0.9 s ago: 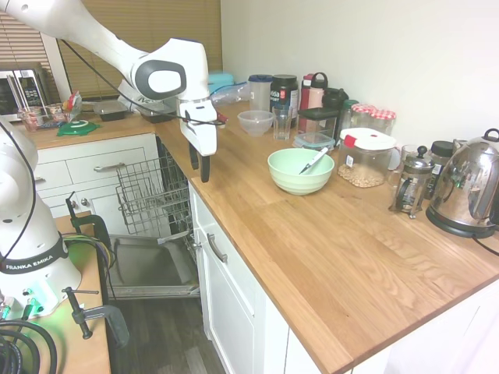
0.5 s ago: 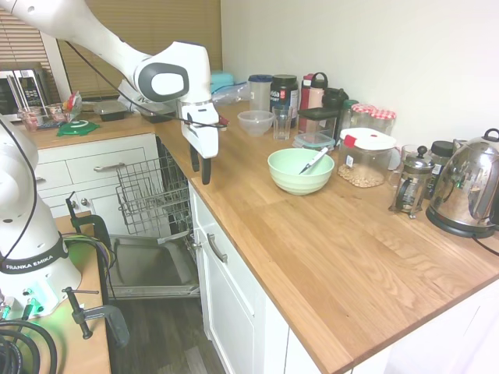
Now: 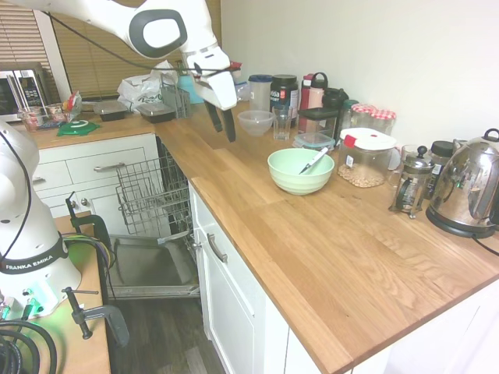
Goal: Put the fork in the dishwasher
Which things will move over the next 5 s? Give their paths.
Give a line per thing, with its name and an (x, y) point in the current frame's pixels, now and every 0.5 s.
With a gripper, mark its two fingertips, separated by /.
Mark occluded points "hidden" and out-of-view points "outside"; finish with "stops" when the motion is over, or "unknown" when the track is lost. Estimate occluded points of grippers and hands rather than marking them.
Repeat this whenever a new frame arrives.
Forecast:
metal fork with white handle: (310, 164) (310, 164) (310, 164) (310, 164) (310, 164) (310, 164) (309, 164) (303, 156) (269, 144) (221, 132) (169, 134)
gripper: (233, 140)/(222, 131) (279, 132)/(265, 123) (306, 156)/(291, 146) (311, 159)/(294, 151) (313, 163)/(298, 156) (313, 166)/(305, 162) (311, 161)/(310, 161) (312, 151)/(312, 151) (285, 122)/(284, 122) (227, 111)/(227, 111) (167, 132)/(166, 132)

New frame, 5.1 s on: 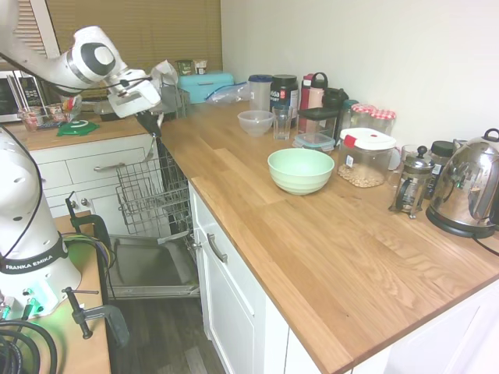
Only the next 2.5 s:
metal fork with white handle: (154, 138) (148, 153) (151, 172) (153, 182) (154, 185) (154, 196)
gripper: (158, 134)/(158, 134) (154, 148)/(154, 148) (154, 170)/(154, 170) (158, 172)/(158, 172) stops

